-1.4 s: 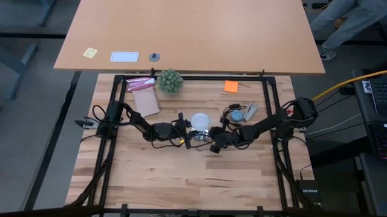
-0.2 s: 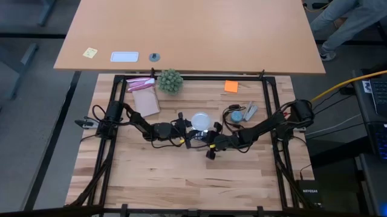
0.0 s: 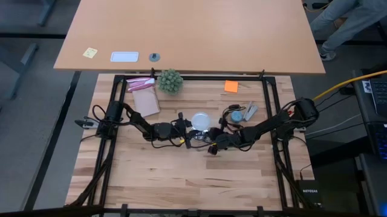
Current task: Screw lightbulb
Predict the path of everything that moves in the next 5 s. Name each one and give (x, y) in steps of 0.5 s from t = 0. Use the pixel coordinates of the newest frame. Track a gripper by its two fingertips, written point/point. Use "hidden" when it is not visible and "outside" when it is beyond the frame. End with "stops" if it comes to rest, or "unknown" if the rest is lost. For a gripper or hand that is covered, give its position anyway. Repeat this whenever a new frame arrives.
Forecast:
small round blue container: (237, 116) (237, 117) (236, 118) (236, 119) (236, 118) (236, 118) (236, 120) hidden hidden (264, 134) (260, 138)
robot's right gripper: (206, 133)/(206, 132) (206, 130)/(206, 129) (206, 137)/(206, 137) (205, 135)/(206, 134) (206, 126)/(206, 125) (206, 127)/(206, 127) (206, 132)/(206, 131) (209, 135)/(209, 135) (223, 122)/(223, 122) (234, 121)/(234, 120) (250, 119)/(251, 119)

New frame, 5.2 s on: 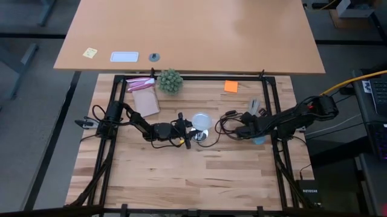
black power cord: (226, 127) (226, 129) (227, 132) (224, 143) (219, 153) (218, 155) (222, 159) (226, 162) (226, 163) (223, 169) (220, 174)
robot's right gripper: (249, 119)/(250, 118) (247, 115)/(247, 115) (231, 124)/(231, 124) (228, 143)/(228, 142) (217, 155)/(217, 154) (215, 151)/(216, 150) (216, 151)/(216, 151) (226, 146)/(226, 146) (232, 149)/(232, 149) (218, 162)/(219, 162) (214, 149)/(214, 149)

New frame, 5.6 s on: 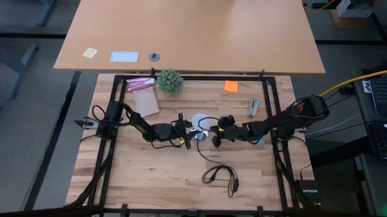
white lightbulb: (201, 122) (201, 124) (200, 124) (199, 124) (199, 124) (200, 125) (202, 126) (201, 126) (199, 126) (195, 125) (191, 125)
robot's right gripper: (210, 128)/(210, 127) (210, 125)/(210, 125) (207, 124)/(207, 124) (208, 126)/(208, 126) (207, 130)/(208, 130) (207, 138)/(208, 138) (207, 141)/(207, 141) (212, 123)/(212, 122) (209, 122)/(209, 122) stops

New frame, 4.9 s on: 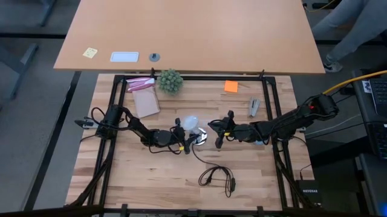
robot's right gripper: (208, 124)/(208, 123) (208, 124)/(209, 123) (207, 122)/(207, 121) (197, 120)/(198, 120) (192, 124)/(192, 123) (195, 125)/(195, 124) (197, 122)/(197, 122) (199, 119)/(200, 119) (201, 116)/(202, 116) (212, 113)/(212, 113) (217, 119)/(218, 119)

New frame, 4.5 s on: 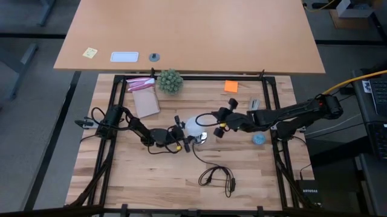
robot's right gripper: (212, 113)/(212, 113) (217, 119)/(218, 119) (219, 122)/(219, 122) (216, 122)/(216, 121) (214, 124)/(214, 124) (209, 127)/(209, 127) (207, 131)/(208, 131) (205, 136)/(206, 135) (206, 135)/(206, 134) (206, 124)/(207, 124) (212, 114)/(212, 113)

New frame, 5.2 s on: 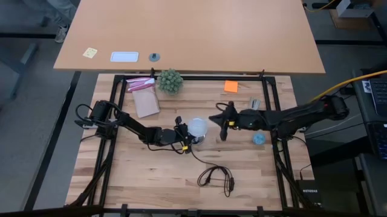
white lightbulb: (198, 127) (198, 127) (197, 127) (197, 127) (197, 127) (197, 127) (198, 127) (198, 122) (198, 116) (198, 118) (195, 116)
robot's left gripper: (197, 128)/(199, 133) (197, 128)/(199, 133) (197, 128)/(199, 133) (197, 128)/(199, 133) (197, 128)/(199, 133) (197, 128)/(199, 133) (198, 128)/(200, 133) (197, 123)/(199, 128) (199, 117)/(202, 122) (200, 121)/(202, 126) (198, 118)/(200, 123)
robot's right gripper: (209, 118)/(209, 118) (213, 120)/(213, 119) (202, 125)/(202, 124) (201, 126)/(201, 125) (201, 126)/(201, 125) (201, 125)/(201, 125) (202, 124)/(203, 124) (211, 118)/(212, 117) (212, 118)/(212, 118) (212, 120)/(212, 119) (212, 122)/(213, 121)

